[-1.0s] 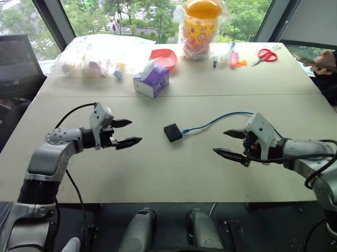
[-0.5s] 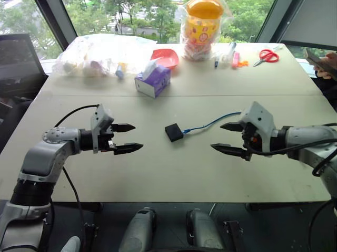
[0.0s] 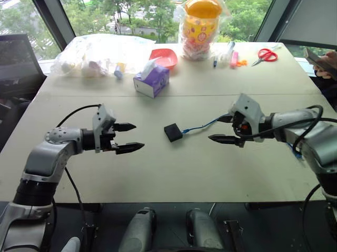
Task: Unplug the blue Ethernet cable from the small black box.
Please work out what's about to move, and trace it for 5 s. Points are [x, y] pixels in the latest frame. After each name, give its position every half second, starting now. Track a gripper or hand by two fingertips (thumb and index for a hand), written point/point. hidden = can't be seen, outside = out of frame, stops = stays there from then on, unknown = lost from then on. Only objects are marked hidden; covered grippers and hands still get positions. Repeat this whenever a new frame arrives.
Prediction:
small black box: [173, 133] [170, 132] [164, 132] [167, 119] [164, 110] [158, 113] [155, 117] [153, 120] [153, 121] stops
blue Ethernet cable: [249, 115] [245, 113] [240, 112] [241, 114] [240, 122] [238, 125] [238, 125] [238, 125] [237, 127] [237, 128] [236, 130]
left gripper: [136, 127]/[145, 145] [141, 121]/[150, 139] [135, 127]/[145, 145] [136, 121]/[148, 135] [152, 112]/[162, 123] [158, 112]/[164, 121] [157, 115]/[161, 122] [155, 117]/[157, 124] stops
right gripper: [216, 120]/[208, 137] [192, 117]/[189, 133] [179, 126]/[177, 134] [182, 118]/[182, 121] [180, 109]/[181, 112] [176, 111]/[176, 116] [175, 114]/[172, 121] [173, 117]/[169, 126] [170, 121]/[167, 127] [168, 124]/[166, 129] [167, 125]/[165, 130]
human hand: [318, 58]/[309, 62] [311, 55]/[302, 59] [302, 52]/[294, 57] [310, 54]/[301, 59] [306, 54]/[298, 59] stops

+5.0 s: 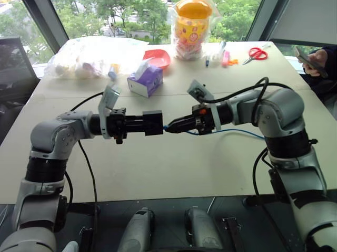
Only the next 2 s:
small black box: [153, 123] [148, 129] [153, 125] [174, 121] [167, 125]
blue Ethernet cable: [236, 130] [246, 128] [261, 117] [264, 116] [264, 116]
left gripper: [156, 119]/[157, 126] [151, 124]/[152, 132] [155, 122]/[157, 129] [175, 118]/[179, 125] [168, 122]/[172, 130]
right gripper: [167, 125]/[165, 130] [179, 131]/[177, 134] [199, 104]/[197, 106] [221, 90]/[203, 96] [223, 110]/[204, 121]

